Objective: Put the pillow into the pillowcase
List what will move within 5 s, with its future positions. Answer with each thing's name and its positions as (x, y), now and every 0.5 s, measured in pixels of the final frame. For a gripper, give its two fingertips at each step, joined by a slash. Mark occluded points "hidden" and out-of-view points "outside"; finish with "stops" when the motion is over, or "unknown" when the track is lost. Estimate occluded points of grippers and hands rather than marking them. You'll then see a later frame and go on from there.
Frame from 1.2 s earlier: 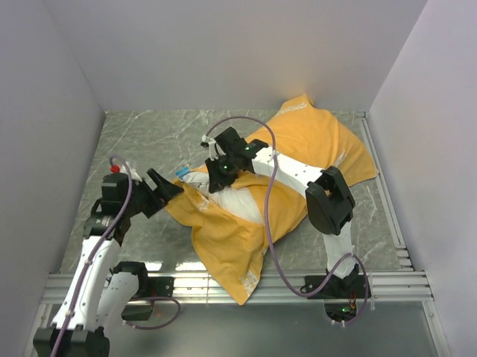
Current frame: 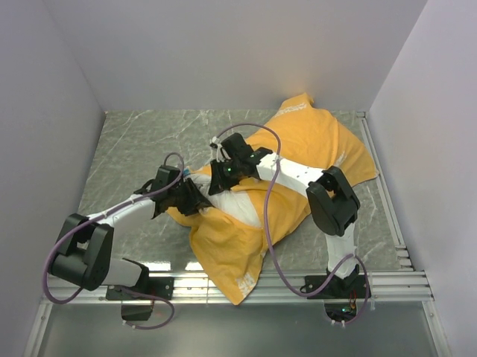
yellow and blue Mickey Mouse pillowcase: (277, 186) (275, 181) (272, 178) (270, 178) (269, 179) (267, 181) (265, 185) (264, 188) (264, 188) (265, 184) (258, 179)
robot's left gripper: (203, 209)/(210, 204) (178, 182)/(178, 182) (188, 172)/(188, 172) (185, 169)/(185, 169) (203, 164)/(203, 164) (178, 161)/(189, 157) (192, 181)/(200, 177) (195, 182)/(205, 178) (200, 183)/(200, 183) (221, 170)/(221, 170) (191, 122)/(202, 124)
robot's right gripper: (211, 193)/(212, 193) (218, 200)/(219, 199) (210, 197)/(212, 195) (224, 177)/(233, 166) (233, 189)/(242, 181) (234, 181)/(234, 181) (227, 178)/(227, 178) (224, 193)/(230, 189) (224, 178)/(224, 178) (226, 152)/(226, 152) (212, 155)/(212, 155)

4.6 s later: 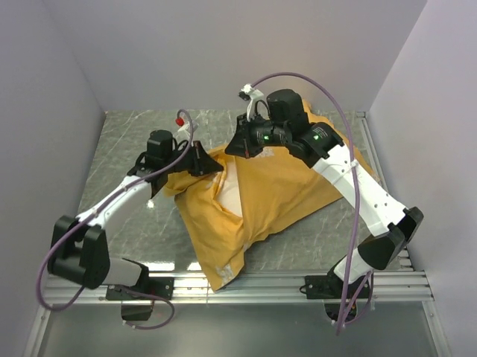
yellow and blue Mickey Mouse pillowcase: (265, 184) (257, 178) (253, 165) (253, 165) (253, 165) (252, 163) (256, 144) (259, 192) (252, 164) (257, 167) (257, 166)
robot's left gripper: (223, 168)/(223, 168) (181, 118)/(194, 121) (125, 131)/(146, 131) (143, 201)/(160, 211) (157, 213)/(171, 230) (168, 214)/(170, 215) (143, 153)/(143, 153) (125, 123)/(125, 123) (123, 106)/(146, 106) (152, 153)/(172, 158) (167, 166)/(186, 164)
robot's right gripper: (226, 150)/(226, 150) (208, 152)/(208, 152) (189, 112)/(197, 112) (299, 158)/(320, 146) (348, 214)/(368, 205) (350, 202)/(350, 202) (371, 141)/(371, 141) (387, 119)/(387, 119) (344, 101)/(365, 101) (332, 158)/(357, 153) (314, 175)/(335, 174)

